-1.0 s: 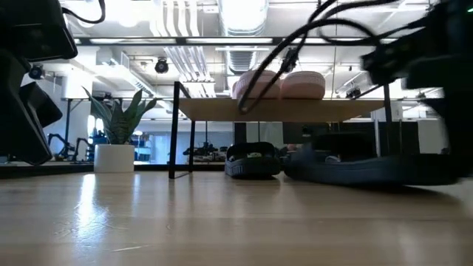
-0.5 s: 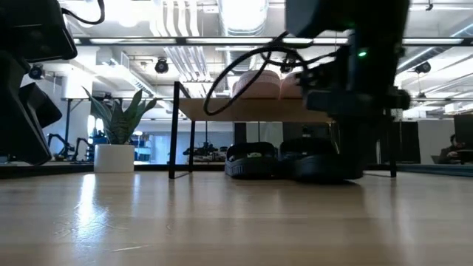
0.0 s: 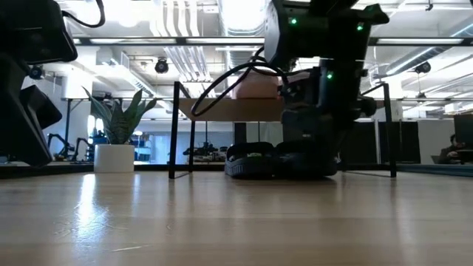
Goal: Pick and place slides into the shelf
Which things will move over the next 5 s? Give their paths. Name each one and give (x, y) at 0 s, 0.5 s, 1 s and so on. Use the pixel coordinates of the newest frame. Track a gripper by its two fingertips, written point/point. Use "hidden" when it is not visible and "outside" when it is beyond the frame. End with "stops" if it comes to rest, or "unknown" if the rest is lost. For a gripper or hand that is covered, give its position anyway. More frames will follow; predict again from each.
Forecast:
robot's left gripper: (43, 144)/(43, 144) (43, 144)/(43, 144) (48, 130)/(48, 130) outside outside (166, 4)/(166, 4) (137, 38)/(137, 38) (123, 71)/(123, 71) (124, 80)/(124, 80) (124, 82)/(124, 82) (125, 85)/(125, 85)
robot's right gripper: (323, 164)/(323, 164) (314, 162)/(314, 162) (304, 114)/(304, 114) outside outside outside outside outside (392, 51)/(392, 51) (391, 64)/(391, 64) (391, 64)/(391, 64)

